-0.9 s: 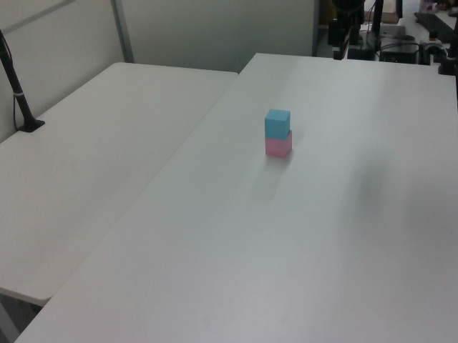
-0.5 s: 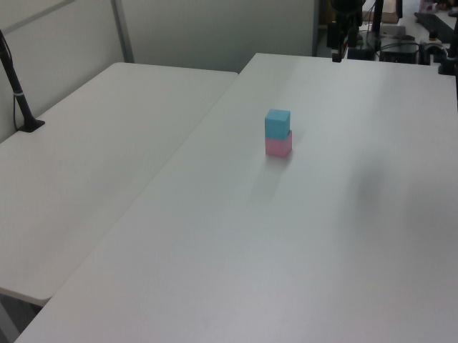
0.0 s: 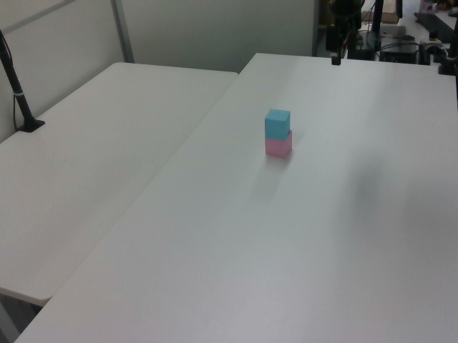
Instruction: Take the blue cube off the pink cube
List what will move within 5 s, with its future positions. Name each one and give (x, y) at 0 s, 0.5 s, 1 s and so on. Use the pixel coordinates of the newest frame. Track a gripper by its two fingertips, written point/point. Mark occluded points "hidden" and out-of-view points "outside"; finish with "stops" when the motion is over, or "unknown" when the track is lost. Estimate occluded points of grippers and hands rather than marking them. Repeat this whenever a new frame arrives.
blue cube: (278, 124) (278, 124) (278, 124) (278, 124) (277, 125) (277, 125) (277, 124) (277, 124) (282, 111) (306, 94) (338, 106)
gripper: (351, 50)/(337, 64) (342, 57)/(328, 72) (314, 66)/(300, 80) (290, 90)/(276, 104) (282, 111)/(269, 127) (281, 113)/(271, 127) (278, 99)/(266, 114) (282, 106)/(271, 122) (281, 114)/(274, 124) (316, 83)/(312, 92) (343, 101)/(342, 110)

